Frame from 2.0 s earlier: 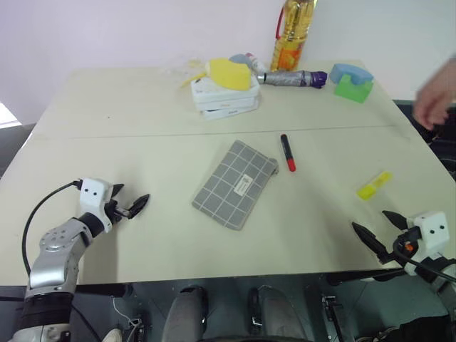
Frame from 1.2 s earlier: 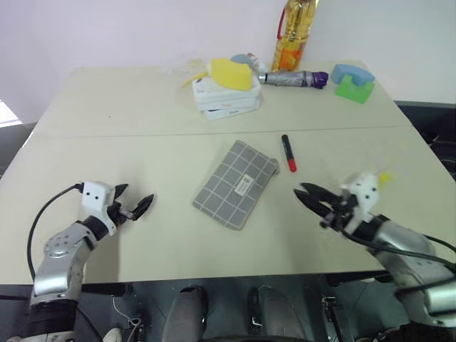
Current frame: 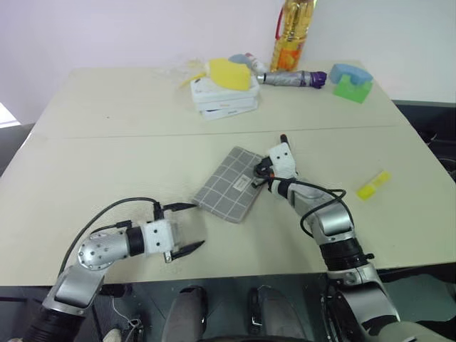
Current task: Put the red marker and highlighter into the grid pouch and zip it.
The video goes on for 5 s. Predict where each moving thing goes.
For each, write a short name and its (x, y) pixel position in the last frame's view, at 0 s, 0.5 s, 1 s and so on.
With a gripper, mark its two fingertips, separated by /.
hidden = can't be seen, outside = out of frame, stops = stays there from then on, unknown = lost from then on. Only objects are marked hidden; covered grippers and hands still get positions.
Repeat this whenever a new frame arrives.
gray grid pouch: (232, 185) (232, 185) (227, 176) (224, 170) (236, 175) (236, 175) (244, 167) (259, 158) (251, 157) (237, 155) (224, 152)
left gripper: (197, 205)/(205, 241) (225, 185)/(224, 222) (215, 186)/(216, 206) (202, 187)/(210, 192) (207, 189)/(218, 193) (208, 190)/(219, 194) (217, 180)/(226, 184) (233, 166)/(240, 168) (225, 166)/(232, 168) (213, 166)/(220, 167) (201, 165)/(209, 167)
right gripper: (252, 177)/(259, 167) (251, 175)/(256, 165) (256, 169)/(265, 162) (263, 165)/(284, 153) (264, 175)/(285, 162) (272, 167)/(276, 165) (247, 184)/(252, 181) (226, 192)/(230, 188) (237, 185)/(246, 177) (254, 179)/(269, 166) (271, 174)/(292, 155)

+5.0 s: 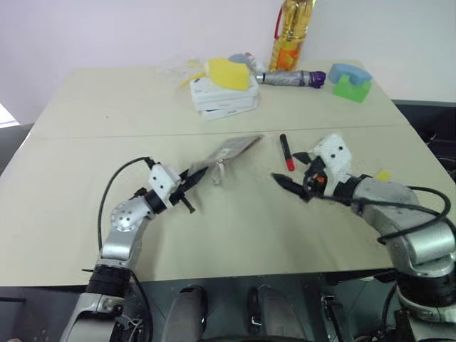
gray grid pouch: (224, 152) (221, 146) (223, 150) (230, 152) (230, 156) (231, 160) (231, 161) (233, 160) (234, 162) (238, 167) (242, 174)
red and black marker: (288, 152) (288, 152) (294, 152) (291, 158) (291, 158) (291, 159) (293, 159) (295, 160) (295, 163) (292, 169) (287, 176)
left gripper: (201, 165)/(209, 167) (199, 160)/(207, 161) (200, 165)/(207, 167) (208, 167)/(214, 168) (209, 170)/(214, 172) (209, 173)/(214, 175) (209, 175)/(214, 177) (210, 174)/(215, 177) (211, 176)/(216, 178) (214, 181)/(219, 184) (216, 186)/(221, 190)
right gripper: (271, 174)/(292, 155) (278, 159)/(290, 147) (293, 161)/(299, 155) (294, 167)/(301, 160) (294, 168)/(301, 160) (294, 168)/(301, 160) (295, 169)/(302, 161) (297, 170)/(304, 162) (297, 172)/(304, 164) (297, 177)/(303, 169) (294, 184)/(298, 175)

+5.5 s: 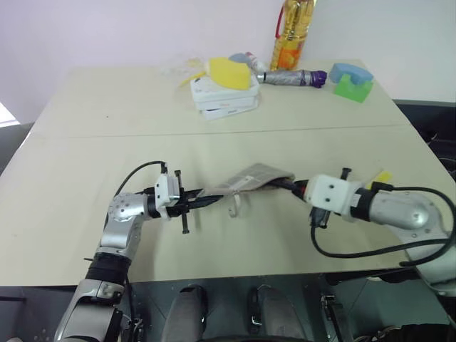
gray grid pouch: (247, 181) (255, 198) (258, 181) (269, 169) (266, 165) (260, 167) (257, 167) (257, 166) (257, 162) (254, 156) (255, 164)
red and black marker: (281, 184) (260, 195) hidden hidden hidden hidden hidden hidden hidden hidden hidden
yellow highlighter: (374, 185) (374, 185) (374, 185) (374, 185) (378, 174) (351, 165) (314, 170) hidden hidden hidden hidden
left gripper: (219, 192)/(224, 196) (223, 201)/(224, 207) (225, 185)/(232, 190) (238, 180)/(244, 185) (236, 175)/(242, 180) (231, 175)/(236, 180) (228, 175)/(234, 180) (226, 174)/(233, 178) (223, 171)/(233, 175) (225, 167)/(232, 172) (224, 171)/(231, 176)
right gripper: (291, 191)/(294, 182) (261, 213)/(272, 184) (328, 165)/(361, 153) (353, 185)/(378, 170) (373, 185)/(383, 177) (351, 180)/(361, 170) (320, 186)/(330, 174) (307, 186)/(320, 169) (293, 180)/(310, 157) (283, 186)/(300, 164) (304, 176)/(315, 162)

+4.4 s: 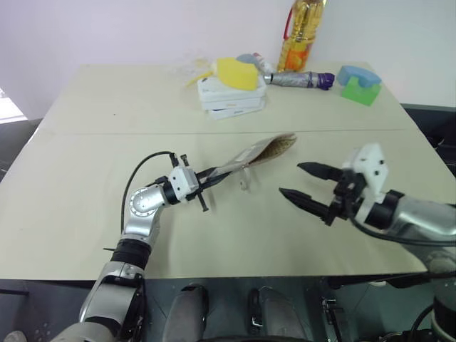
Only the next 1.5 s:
gray grid pouch: (254, 155) (255, 163) (255, 171) (254, 177)
left gripper: (225, 167)/(232, 171) (224, 170)/(231, 175) (224, 174)/(231, 179) (221, 178)/(228, 184)
right gripper: (279, 188)/(297, 165) (299, 178)/(312, 162) (320, 168)/(326, 160) (330, 167)/(332, 165)

